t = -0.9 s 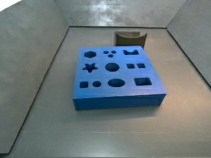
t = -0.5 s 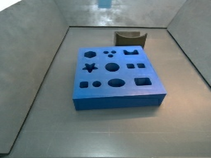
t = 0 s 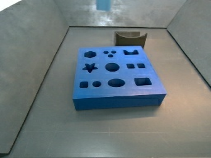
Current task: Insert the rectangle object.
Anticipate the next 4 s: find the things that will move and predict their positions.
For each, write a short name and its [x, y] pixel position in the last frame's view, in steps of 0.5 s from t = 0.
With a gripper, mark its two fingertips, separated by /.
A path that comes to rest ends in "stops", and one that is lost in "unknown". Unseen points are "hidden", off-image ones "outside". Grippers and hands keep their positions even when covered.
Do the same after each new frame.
light blue rectangular peg: [104, 5] [120, 11] [135, 18] [146, 31] [143, 45] [138, 56] [144, 61] [147, 64] [140, 71]
blue board with shaped holes: [118, 77] [118, 77] [118, 77] [118, 77] [118, 77] [118, 77] [118, 77] [118, 77] [113, 77]
gripper: outside outside [149, 7]/[130, 4] [157, 32]/[141, 26] [149, 49]/[139, 41] [142, 62]/[137, 53] [148, 68]/[143, 59] [153, 69]/[148, 60] [143, 76]/[140, 66]

